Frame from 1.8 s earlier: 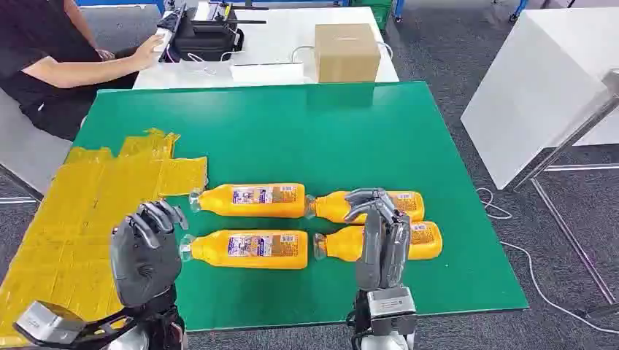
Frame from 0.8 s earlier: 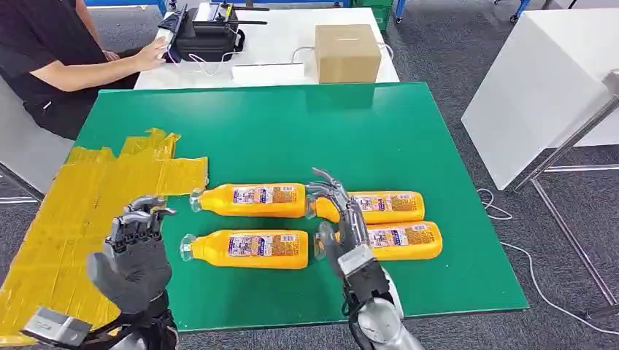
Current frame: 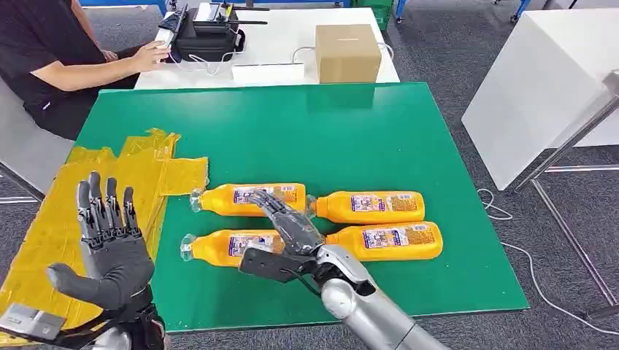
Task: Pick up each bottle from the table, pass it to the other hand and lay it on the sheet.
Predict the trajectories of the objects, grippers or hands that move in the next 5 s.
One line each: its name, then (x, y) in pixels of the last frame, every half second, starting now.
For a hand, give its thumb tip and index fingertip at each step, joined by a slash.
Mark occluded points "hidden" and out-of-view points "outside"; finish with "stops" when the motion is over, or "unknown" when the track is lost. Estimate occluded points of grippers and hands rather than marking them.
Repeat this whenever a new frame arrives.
orange juice bottle: (248, 248) (248, 248) (253, 249) (252, 249) (250, 232) (248, 205) (233, 199) (202, 225) (169, 242) (166, 245) (153, 241)
left robot hand: (49, 269)/(82, 183) (47, 266)/(79, 182) (37, 266)/(67, 184) (33, 262)/(64, 184) (55, 254)/(90, 189) (95, 242)/(134, 197) (162, 244)/(186, 200) (201, 250)/(189, 201) (192, 253)/(172, 198) (190, 254)/(170, 219) (182, 247)/(141, 225)
right robot hand: (248, 253)/(246, 196) (253, 265)/(243, 219) (273, 270)/(259, 231) (276, 269)/(267, 232) (269, 263)/(270, 220) (257, 254)/(271, 199) (247, 254)/(262, 196) (230, 279)/(232, 218) (215, 290)/(208, 233) (213, 290)/(193, 228) (231, 280)/(231, 218)
human hand on the left: (157, 43)/(169, 47) (128, 64)/(138, 70) (130, 74)/(139, 78) outside outside outside outside outside outside outside outside

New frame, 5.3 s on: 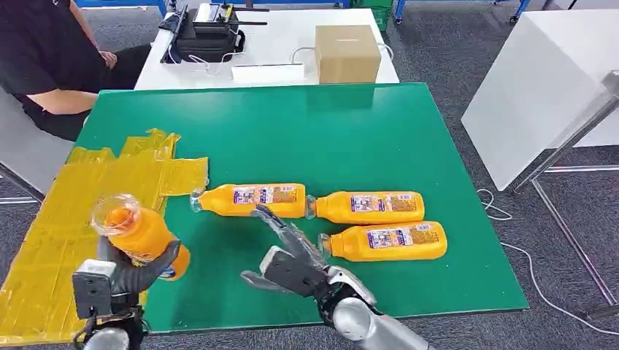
orange juice bottle: (145, 239) (110, 249) (114, 266) (117, 260) (119, 257) (120, 255) (121, 252) (119, 251) (79, 241) hidden hidden
left robot hand: (178, 243)/(124, 228) (140, 267)/(112, 220) (155, 276)/(136, 233) (162, 271)/(140, 227) (132, 272)/(120, 225) (79, 276)/(86, 224) (25, 280)/(51, 223) (3, 281)/(39, 221) stops
right robot hand: (242, 275)/(253, 212) (268, 249)/(268, 203) (276, 238)/(264, 203) (274, 239)/(263, 204) (296, 245)/(289, 208) (333, 256)/(334, 213) (370, 266)/(379, 218) (392, 264)/(402, 213) (394, 256)/(402, 208) (397, 260)/(398, 217) (406, 267)/(405, 226)
human hand on the left: outside outside (132, 78)/(141, 76) (132, 76)/(141, 74) (123, 79)/(132, 78) (109, 84)/(117, 86) (95, 90)/(102, 95) (59, 198)/(78, 197) (29, 264)/(31, 268) (30, 239)/(19, 249) outside
human hand on the right: (106, 60)/(113, 68) (106, 60)/(113, 68) (106, 60)/(113, 68) (106, 60)/(113, 68) (107, 61)/(114, 68) (107, 62)/(116, 70) (108, 62)/(117, 71) (109, 64)/(120, 73) (110, 65)/(120, 74) (107, 65)/(117, 75) (103, 72)/(115, 81)

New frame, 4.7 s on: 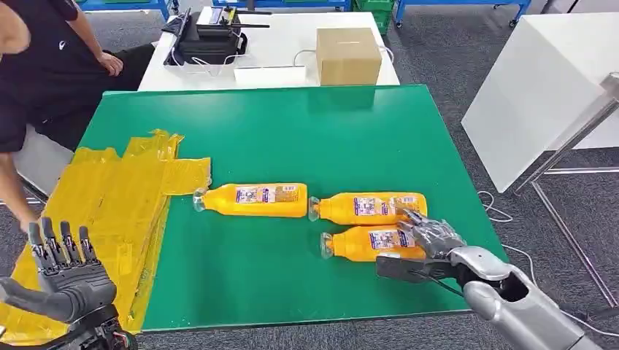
orange juice bottle: hidden hidden hidden hidden (16, 152) (128, 75) (156, 68) stops
orange juice bottle: (387, 244) (400, 248) (414, 252) (404, 246) (389, 237) (319, 198) (259, 185) (201, 208) (175, 230) (159, 244) (149, 243)
left robot hand: (0, 284)/(34, 224) (0, 281)/(36, 221) (0, 277)/(39, 219) (2, 274)/(40, 216) (2, 272)/(41, 214) (82, 252)/(109, 201) (161, 240)/(149, 190) (185, 237)/(156, 202) (179, 243)/(154, 209) (172, 249)/(149, 214) (176, 246)/(137, 222)
right robot hand: (401, 263)/(398, 223) (409, 270)/(410, 228) (416, 277)/(423, 232) (412, 272)/(416, 230) (403, 267)/(405, 227) (333, 238)/(343, 190) (275, 229)/(288, 178) (233, 252)/(237, 198) (217, 271)/(214, 215) (210, 283)/(205, 224) (219, 277)/(221, 209)
human hand on the left: (35, 224)/(27, 235) outside outside outside (36, 154)/(41, 175) (125, 95)/(142, 113) (116, 63)/(128, 76) (99, 92)/(104, 100) outside outside outside
human hand on the right: (104, 66)/(115, 75) (102, 76)/(116, 85) (99, 87)/(116, 95) (99, 79)/(113, 88) (102, 71)/(111, 79) (108, 63)/(115, 70) outside (104, 60)/(111, 68) stops

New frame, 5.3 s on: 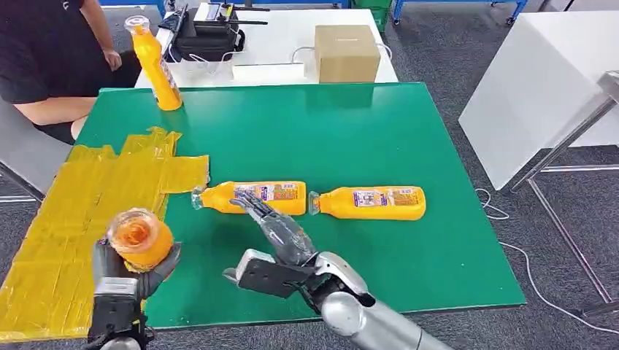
orange juice bottle: (143, 242) (142, 260) (135, 278) (153, 251) (164, 223) (155, 223) (88, 169) (91, 95) (128, 68) (134, 67) (134, 67)
left robot hand: (179, 244)/(131, 227) (169, 276)/(152, 230) (174, 294)/(165, 235) (184, 288)/(165, 236) (185, 276)/(158, 222) (98, 253)/(103, 203) (58, 234)/(91, 185) (61, 228)/(98, 178) (65, 224)/(102, 176) (69, 224)/(105, 177) (71, 226)/(107, 180)
right robot hand: (224, 273)/(231, 200) (254, 248)/(254, 189) (260, 242)/(249, 190) (259, 242)/(247, 191) (258, 244)/(246, 191) (268, 224)/(273, 178) (273, 207)/(277, 163) (271, 210)/(266, 166) (277, 214)/(270, 179) (279, 213)/(274, 178) (276, 212)/(272, 166)
human hand on the left: outside outside outside (112, 87)/(132, 87) (95, 43)/(102, 52) (104, 173)/(123, 172) (64, 165)/(91, 176) (91, 114)/(109, 126) (132, 95)/(146, 102) outside outside

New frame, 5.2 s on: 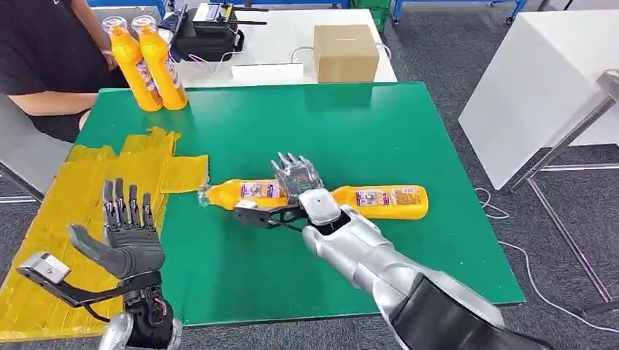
orange juice bottle: (372, 202) (373, 202) (374, 202) (374, 202) (374, 202) (374, 202) (375, 203) (370, 200) (358, 174) (352, 147) (241, 147)
orange juice bottle: (257, 195) (258, 195) (259, 194) (259, 194) (259, 194) (259, 194) (260, 195) (255, 195) (234, 195) stops
left robot hand: (72, 227)/(107, 181) (36, 261)/(71, 207) (0, 295)/(34, 234) (6, 282)/(47, 225) (16, 274)/(59, 219) (27, 266)/(69, 214) (40, 256)/(82, 208) (51, 251)/(90, 205) (55, 255)/(77, 216) (93, 242)/(80, 214) (152, 219)/(121, 185)
right robot hand: (275, 211)/(272, 161) (332, 217)/(331, 164) (389, 222)/(390, 167) (405, 196)/(413, 153) (398, 206)/(397, 159) (398, 220)/(394, 176) (400, 224)/(400, 185) (396, 225)/(401, 187) (389, 215)/(400, 169) (380, 197)/(387, 143) (282, 196)/(289, 144)

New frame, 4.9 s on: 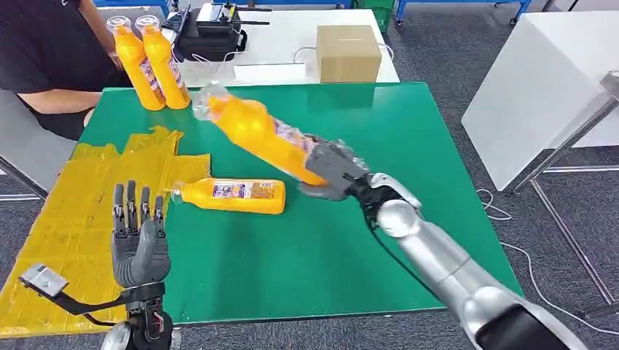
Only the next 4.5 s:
orange juice bottle: (265, 137) (162, 183) (133, 208) (123, 223) (120, 224) (109, 229) (99, 238) (107, 243) (129, 228) (150, 214)
left robot hand: (150, 221)/(119, 186) (158, 211)/(129, 182) (151, 214)/(130, 176) (147, 221)/(122, 187) (150, 219)/(118, 191) (145, 234)/(111, 196) (133, 254)/(124, 206) (137, 263)/(131, 217) (147, 262)/(134, 212) (157, 261)/(138, 207)
right robot hand: (300, 188)/(309, 136) (226, 226)/(221, 173) (209, 247)/(200, 194) (203, 262)/(196, 205) (201, 262)/(197, 198) (228, 231)/(227, 184) (243, 219)/(235, 184) (245, 217)/(238, 180) (247, 212)/(244, 170) (249, 206)/(250, 159)

